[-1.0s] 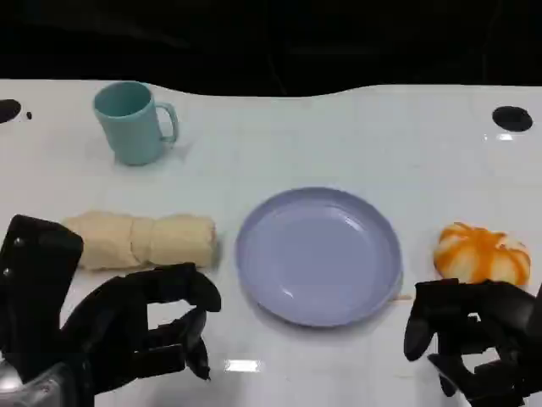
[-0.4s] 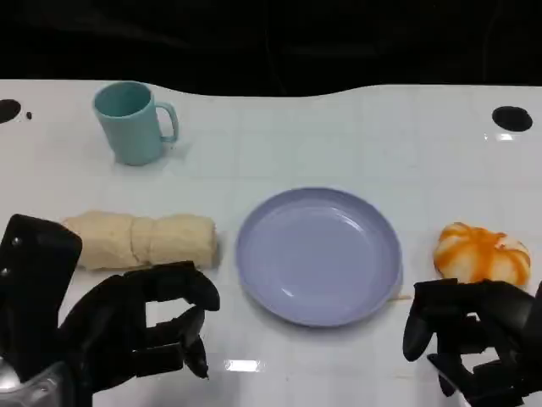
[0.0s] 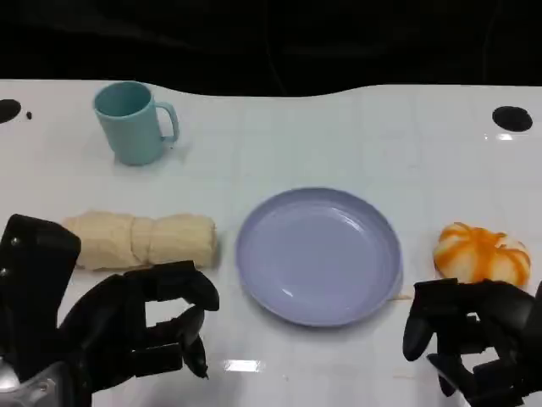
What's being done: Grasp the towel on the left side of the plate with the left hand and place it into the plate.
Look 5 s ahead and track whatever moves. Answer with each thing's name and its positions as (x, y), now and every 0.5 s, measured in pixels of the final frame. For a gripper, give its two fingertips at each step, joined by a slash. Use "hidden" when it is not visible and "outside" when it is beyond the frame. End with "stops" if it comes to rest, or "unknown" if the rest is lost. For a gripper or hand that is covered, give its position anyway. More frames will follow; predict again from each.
rolled beige towel: (136, 241) (136, 241) (136, 241) (136, 241) (136, 241) (130, 239) (138, 227) (150, 212) (199, 229) (248, 246) (296, 263)
left gripper: (202, 308)/(214, 309) (207, 294)/(238, 278) (217, 309)/(221, 220) (174, 288)/(196, 188) (153, 277)/(176, 212) (142, 267)/(162, 220) (150, 254)/(166, 205) (161, 241)/(174, 185) (200, 256)/(229, 197) (239, 271)/(284, 209) (278, 287)/(339, 221)

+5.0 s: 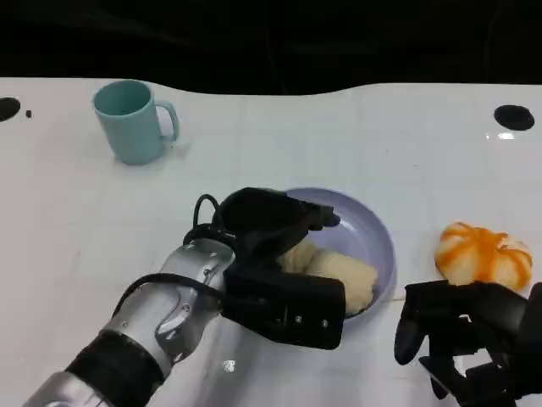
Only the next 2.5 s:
left gripper: (278, 287)/(339, 221) (269, 283)/(335, 187) (278, 286)/(296, 198) (251, 293)/(266, 238) (225, 301)/(236, 277) (204, 307)/(213, 309)

